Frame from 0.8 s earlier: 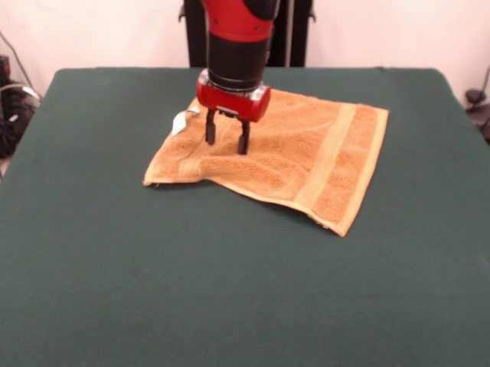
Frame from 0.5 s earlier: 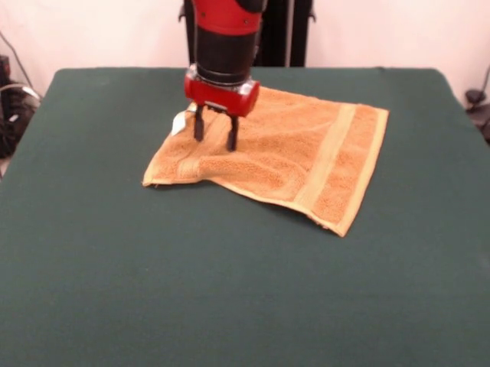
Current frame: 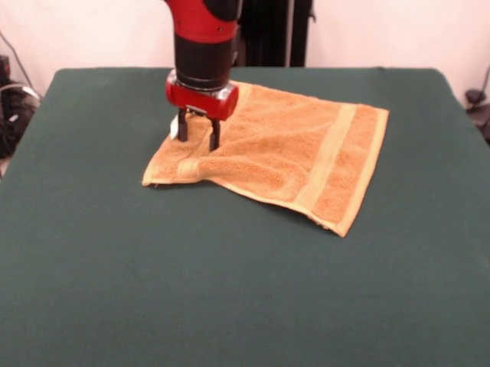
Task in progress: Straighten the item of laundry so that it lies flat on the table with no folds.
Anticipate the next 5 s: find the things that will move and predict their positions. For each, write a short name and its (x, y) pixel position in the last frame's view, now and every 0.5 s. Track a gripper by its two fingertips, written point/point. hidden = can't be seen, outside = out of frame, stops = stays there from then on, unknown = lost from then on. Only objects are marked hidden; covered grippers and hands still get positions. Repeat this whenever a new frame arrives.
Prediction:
gripper: (214, 150)/(192, 142) (214, 151)/(191, 143) (213, 151)/(191, 142) (213, 150)/(190, 141) (209, 124)/(187, 116) (213, 92)/(191, 85) (204, 74)/(181, 66) (200, 52)/(173, 44) (202, 85)/(173, 77) (200, 133)/(171, 125) (224, 166)/(196, 159)

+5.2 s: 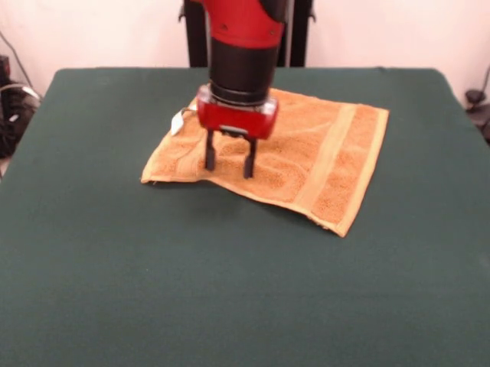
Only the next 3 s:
orange towel: (276, 150) (276, 151) (274, 154) (266, 177) (257, 198) (253, 206) (253, 206)
gripper: (245, 176)/(218, 170) (260, 202)/(232, 197) (255, 210)/(227, 204) (239, 233)/(210, 225) (205, 278)/(172, 269) (138, 204)/(111, 192) (91, 121)/(63, 108)

